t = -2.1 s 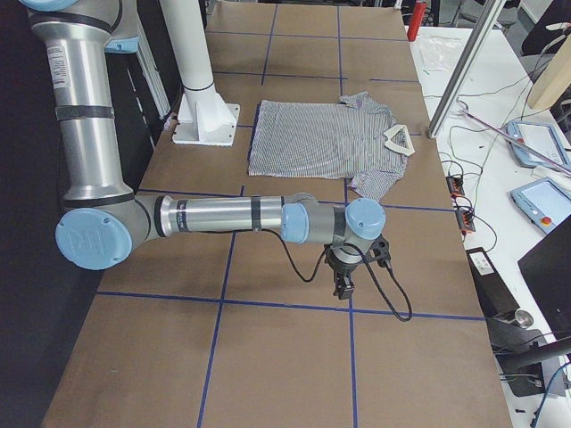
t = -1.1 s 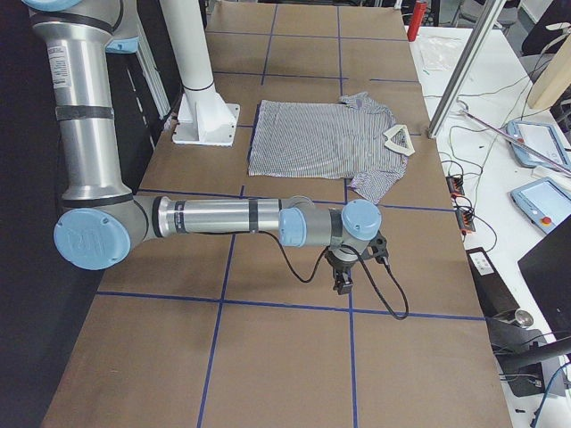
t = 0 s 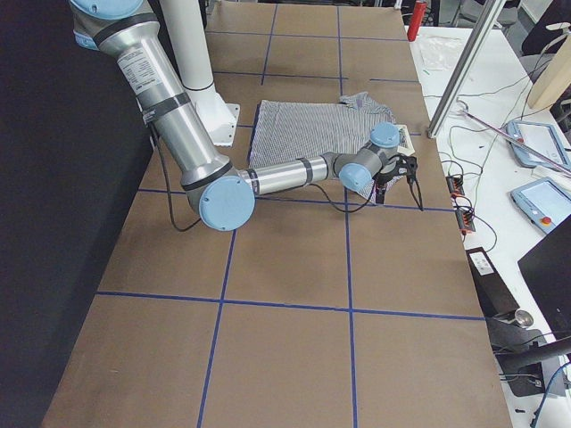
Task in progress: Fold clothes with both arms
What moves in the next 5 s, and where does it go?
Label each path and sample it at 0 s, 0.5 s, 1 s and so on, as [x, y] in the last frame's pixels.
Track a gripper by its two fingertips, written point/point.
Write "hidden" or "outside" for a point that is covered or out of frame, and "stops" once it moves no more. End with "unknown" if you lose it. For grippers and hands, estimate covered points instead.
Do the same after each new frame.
robot's right gripper: [382, 182]/[380, 203] [381, 186]/[377, 202] [379, 192]/[375, 206] [377, 193]/[374, 205] [377, 196]/[374, 207] [376, 200]/[375, 205] [377, 197]/[377, 197] [380, 168]/[380, 168] [377, 147]/[377, 147] [374, 145]/[374, 145] [374, 141]/[372, 146]

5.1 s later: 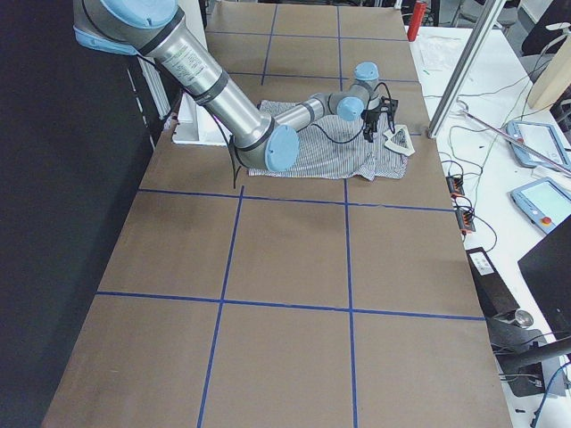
robot's left gripper: [334, 1]/[327, 6] [344, 23]/[342, 27] [356, 41]/[358, 46] [371, 65]/[373, 72] [368, 86]/[370, 91] [366, 88]/[368, 93] [365, 89]/[367, 94] [365, 90]/[367, 95] [365, 92]/[366, 95] stops
robot's right gripper: [374, 135]/[371, 143] [371, 123]/[365, 141] [368, 133]/[362, 153] [361, 143]/[355, 164] [357, 145]/[352, 167] stops

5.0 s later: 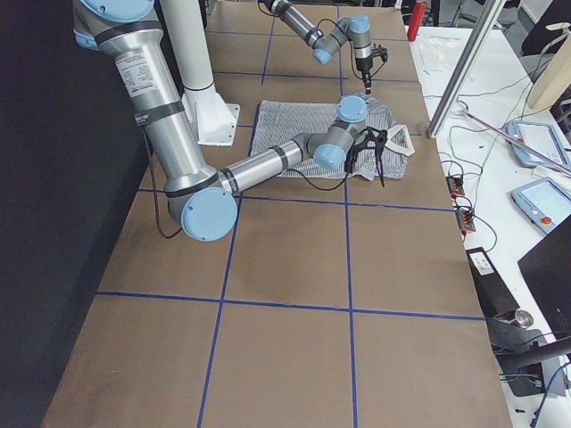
robot's left gripper: [368, 94]/[368, 94] [369, 98]/[369, 98] [371, 107]/[371, 107] [371, 112]/[371, 112] [370, 114]/[370, 114] [363, 107]/[365, 110] [336, 91]/[336, 93] [329, 88]/[330, 90] stops
robot's right gripper: [358, 148]/[352, 170] [358, 147]/[352, 169] [358, 147]/[352, 168] [358, 146]/[352, 168] [358, 147]/[352, 168] [353, 144]/[345, 165] [318, 138]/[308, 156] [273, 140]/[260, 154] [260, 157]/[247, 169] [259, 164]/[246, 175] [258, 170]/[249, 177]

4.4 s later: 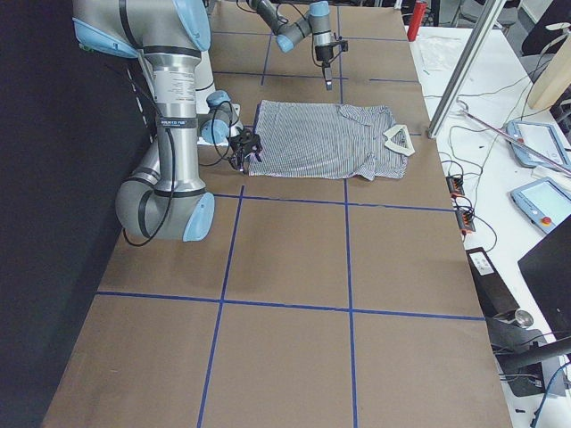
robot's left gripper: [329, 89]/[330, 91] [329, 89]/[330, 92] [327, 91]/[328, 94] [325, 91]/[327, 93] [283, 96]/[286, 101] [258, 98]/[262, 104] [260, 98]/[263, 103] stops

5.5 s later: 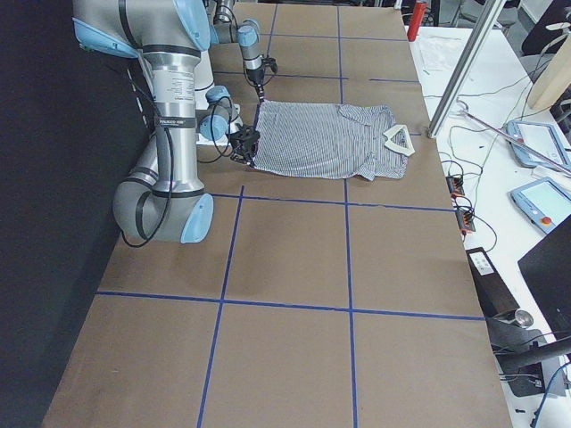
striped polo shirt: [330, 141] [322, 136] [309, 133] [315, 134] [325, 137] [336, 139] [340, 139] stops
robot's left gripper: [262, 103]/[262, 103] [258, 92]/[258, 92] [247, 80]/[247, 80] [262, 79]/[262, 80] [312, 80]/[312, 80] [344, 86]/[344, 86] [353, 93]/[353, 93] [356, 98]/[357, 98] [356, 98]/[357, 98] [352, 89]/[354, 90] [349, 87]/[352, 88]
robot's right gripper: [254, 167]/[253, 167] [245, 159]/[245, 159] [231, 145]/[230, 146] [248, 140]/[248, 140] [295, 141]/[295, 141] [343, 159]/[343, 159] [363, 164]/[362, 165] [365, 168]/[364, 169] [367, 165]/[362, 171] [340, 164]/[332, 173] [319, 161]/[309, 170]

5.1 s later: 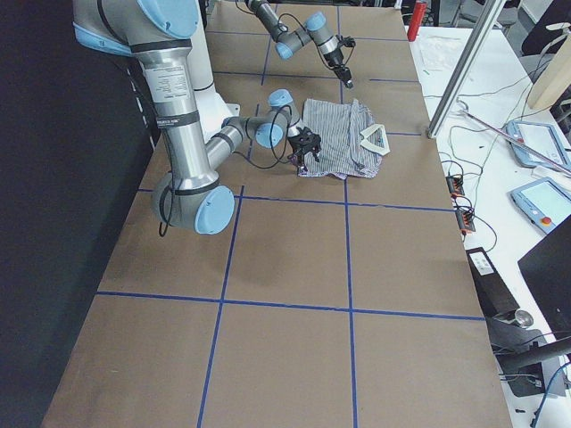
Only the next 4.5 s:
striped polo shirt: [342, 139] [342, 139] [342, 139] [330, 141] [308, 145] [296, 147] [291, 148] [285, 148] stops
robot's left gripper: [349, 88]/[352, 88] [349, 88]/[351, 89] [349, 88]/[351, 89] [349, 88]/[352, 89] [343, 92]/[346, 92] [335, 91]/[339, 91] [317, 90]/[323, 90] [297, 95]/[303, 99] [289, 99]/[294, 104] [286, 103]/[289, 107]
robot's right gripper: [318, 162]/[307, 171] [312, 168]/[301, 176] [309, 169]/[301, 175] [305, 170]/[305, 170] [270, 152]/[270, 152] [222, 148]/[222, 148] [235, 135]/[223, 144] [277, 121]/[260, 135] [284, 125]/[268, 139] [285, 126]/[269, 140]

